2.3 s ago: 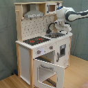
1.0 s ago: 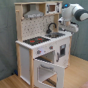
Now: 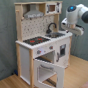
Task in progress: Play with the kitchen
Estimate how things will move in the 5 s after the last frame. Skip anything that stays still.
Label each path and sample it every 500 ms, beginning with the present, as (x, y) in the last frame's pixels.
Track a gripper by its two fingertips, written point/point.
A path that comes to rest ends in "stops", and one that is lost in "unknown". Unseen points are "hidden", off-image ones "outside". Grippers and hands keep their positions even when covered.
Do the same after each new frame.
gripper: (68, 33)/(75, 36) (69, 34)/(77, 38) (71, 36)/(79, 40) (71, 37)/(79, 42) (71, 38)/(79, 44) (68, 38)/(76, 43) (66, 37)/(74, 43) (65, 37)/(72, 43) (63, 38)/(71, 44) (61, 41)/(69, 46) (58, 44)/(66, 49)

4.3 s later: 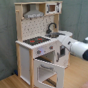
gripper: (62, 40)/(70, 45) (60, 43)/(67, 48) (56, 46)/(62, 51) (52, 49)/(58, 54) (50, 52)/(54, 57) (48, 55)/(52, 61) (48, 58)/(50, 64) (47, 61)/(48, 68) (45, 65)/(46, 72) (43, 69)/(44, 77) (42, 73)/(43, 81)

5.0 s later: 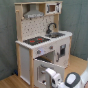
white oven door with window: (48, 76) (48, 76) (48, 76) (48, 76) (48, 76) (49, 76) (49, 75) (49, 72) (48, 70) (46, 69) (45, 67)
gripper: (42, 73)/(43, 81) (44, 77)/(45, 86) (46, 79)/outside (48, 78)/(49, 87) (51, 77)/(52, 86) (54, 74)/(54, 83) (57, 72)/(57, 81) (57, 68)/(58, 76) (55, 63)/(55, 70) (54, 60)/(54, 67) (53, 57)/(53, 64)

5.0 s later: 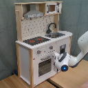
gripper: (53, 57)/(53, 64) (53, 58)/(53, 65) (53, 58)/(54, 65) (53, 57)/(54, 63) (53, 55)/(55, 61) (52, 54)/(55, 59) (52, 52)/(55, 57) (52, 50)/(55, 55) (51, 49)/(55, 52) (51, 47)/(56, 50) (52, 47)/(56, 48)

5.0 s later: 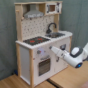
gripper: (52, 47)/(56, 48) (52, 47)/(57, 47) (51, 46)/(56, 46) (51, 46)/(56, 45) (52, 48)/(57, 45) (54, 50)/(59, 47) (54, 50)/(59, 46) (54, 50)/(59, 45) (54, 50)/(58, 45) (53, 51)/(57, 46) (51, 51)/(55, 46)

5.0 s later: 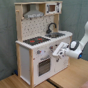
gripper: (51, 51)/(55, 46) (50, 51)/(54, 45) (50, 50)/(53, 46) (51, 48)/(51, 48) (52, 48)/(52, 48) (50, 52)/(54, 47) (51, 55)/(55, 50) (53, 58)/(56, 53) (54, 61)/(57, 55) (56, 63)/(59, 57) (57, 65)/(60, 59)

